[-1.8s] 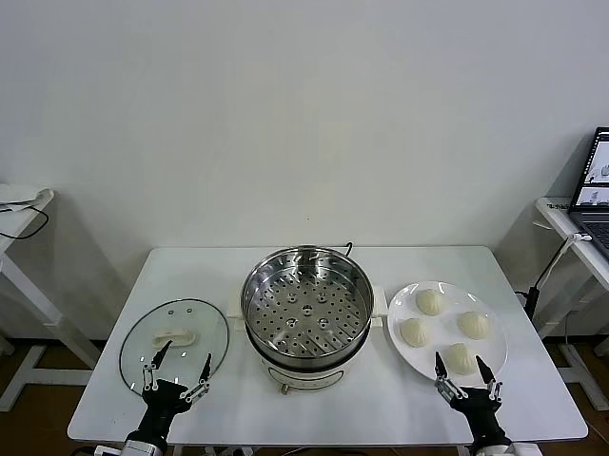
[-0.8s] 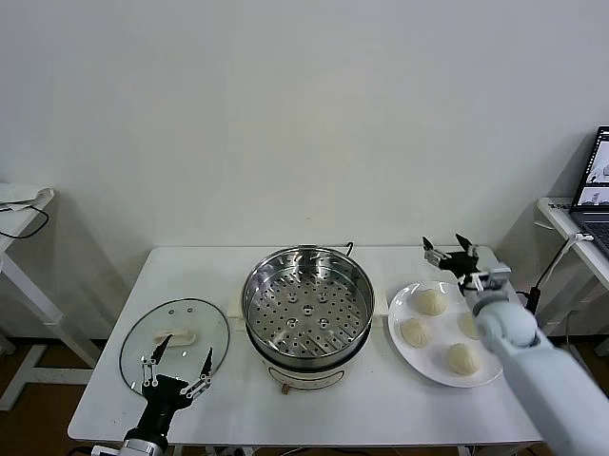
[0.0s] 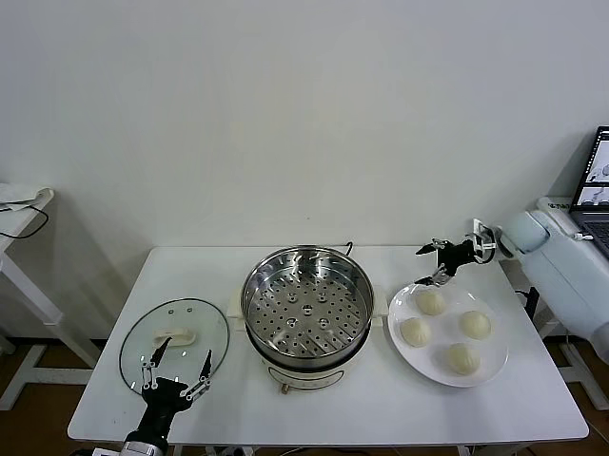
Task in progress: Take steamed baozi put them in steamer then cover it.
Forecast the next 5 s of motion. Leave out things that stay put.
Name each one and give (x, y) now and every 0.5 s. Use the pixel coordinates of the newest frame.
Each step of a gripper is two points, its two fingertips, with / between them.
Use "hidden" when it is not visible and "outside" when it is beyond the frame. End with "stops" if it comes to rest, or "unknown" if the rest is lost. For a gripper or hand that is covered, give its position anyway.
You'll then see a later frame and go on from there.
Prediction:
white steamed baozi: (430, 301) (430, 301) (430, 301) (428, 300) (420, 288) (383, 242) (332, 254) (310, 271) (304, 279) stops
robot's right gripper: (425, 260)/(427, 289) (432, 278)/(443, 306) (431, 287)/(443, 315) (431, 289)/(441, 313) (425, 269)/(437, 291) (363, 232)/(387, 249) (316, 254)/(345, 261) (300, 271)/(328, 274) (296, 278)/(326, 280) (299, 268)/(334, 273) (369, 237)/(395, 264)

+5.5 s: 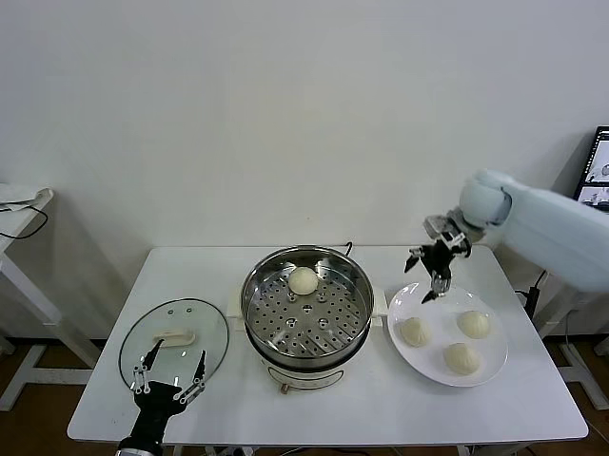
white steamed baozi: (415, 332) (415, 332) (415, 332) (415, 324) (395, 273) (330, 271) (295, 289) (274, 306) stops
robot's right gripper: (415, 280)/(429, 310) (418, 306)/(427, 337) (416, 317)/(425, 348) (418, 311)/(426, 336) (392, 252)/(405, 277) (317, 263)/(333, 287) (282, 284)/(296, 307) (273, 295)/(287, 319) (272, 288)/(291, 319) (342, 252)/(361, 286) (440, 283)/(462, 315)

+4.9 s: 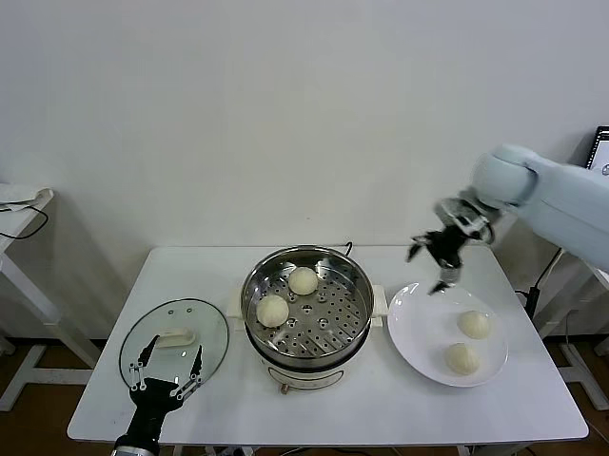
white steamed baozi: (462, 358) (462, 358) (462, 358) (460, 357) (448, 334) (403, 295) (330, 276) (317, 316) (312, 334) (306, 337) (306, 337)
robot's right gripper: (427, 270)/(448, 303) (461, 322)/(485, 354) (458, 337)/(481, 369) (456, 343)/(475, 369) (449, 324)/(467, 348) (382, 253)/(405, 271) (317, 276)/(346, 283) (305, 317)/(336, 315) (299, 335)/(331, 329) (296, 311)/(336, 307) (384, 236)/(414, 262)

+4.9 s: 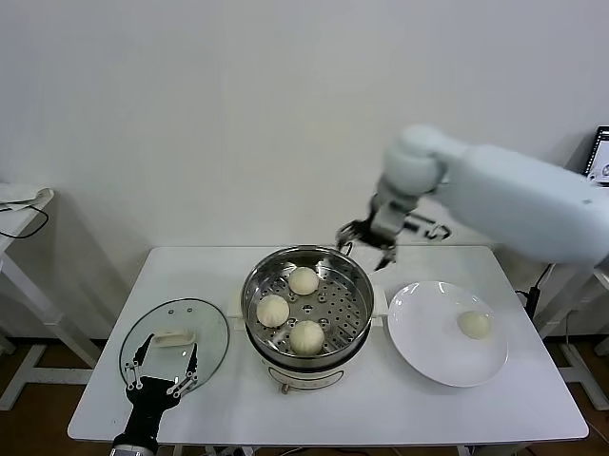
white steamed baozi: (474, 324) (474, 324) (474, 324) (473, 324) (472, 319) (469, 310) (413, 257) (353, 277) (340, 293) (339, 299) (339, 303)
robot's left gripper: (150, 335)/(195, 344) (148, 339)/(194, 348) (147, 340)/(192, 348) (137, 337)/(183, 344) (136, 338)/(183, 344) (138, 335)/(185, 342) (140, 333)/(187, 340) (141, 331)/(187, 338) (138, 330)/(185, 338) (135, 331)/(182, 338) (133, 329)/(181, 336)
robot's right gripper: (360, 244)/(394, 265) (456, 260)/(473, 290) (477, 298)/(489, 329) (477, 306)/(488, 337) (473, 309)/(482, 336) (466, 295)/(474, 317) (405, 245)/(418, 268) (349, 268)/(366, 291) (335, 284)/(351, 305) (338, 287)/(354, 308) (332, 285)/(353, 314)

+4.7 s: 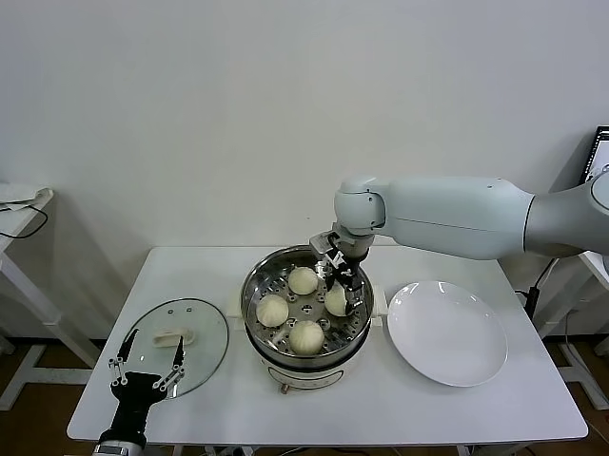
robot's left gripper: (134, 330)/(181, 337) (133, 328)/(181, 335) (135, 317)/(183, 326) (137, 312)/(178, 327) (152, 324)/(176, 345) (163, 330)/(173, 351) (162, 325)/(168, 345) (165, 319)/(172, 339) (167, 310)/(176, 332) (167, 304)/(176, 325) (172, 311)/(176, 321)
robot's right gripper: (335, 287)/(354, 312) (328, 280)/(348, 310) (306, 208)/(307, 248) (400, 178)/(367, 199) (448, 246)/(412, 250) (465, 281)/(428, 280) (469, 296)/(431, 294) (472, 301)/(435, 298) (470, 302)/(432, 300) (471, 301)/(433, 299) (473, 297)/(434, 295)

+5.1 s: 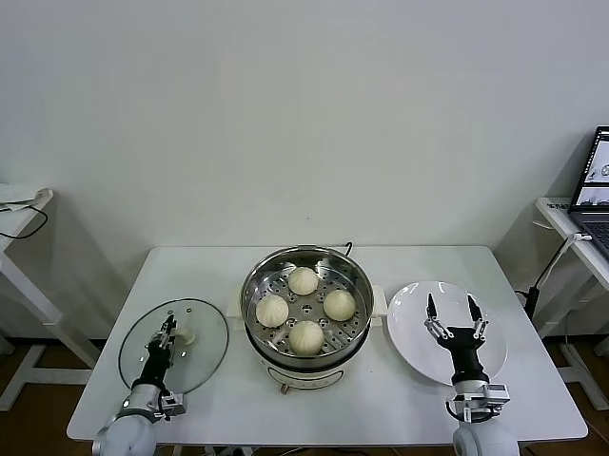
glass lid with white handle: (174, 348) (165, 344) (153, 300) (228, 276) (285, 284) (302, 294) (305, 298) stops
robot's left gripper: (173, 313)/(176, 321) (166, 310)/(168, 313) (142, 268)/(144, 271) (215, 227)/(219, 231) (284, 240)/(286, 245) (299, 251)/(300, 255) (306, 254)/(306, 258) (309, 258)/(309, 262) (309, 260)/(309, 264) (310, 261)/(310, 266) (309, 257)/(309, 276)
robot's right gripper: (473, 297)/(435, 295) (474, 297)/(435, 294) (480, 296)/(441, 293) (494, 299)/(454, 294) (500, 299)/(459, 293) stops

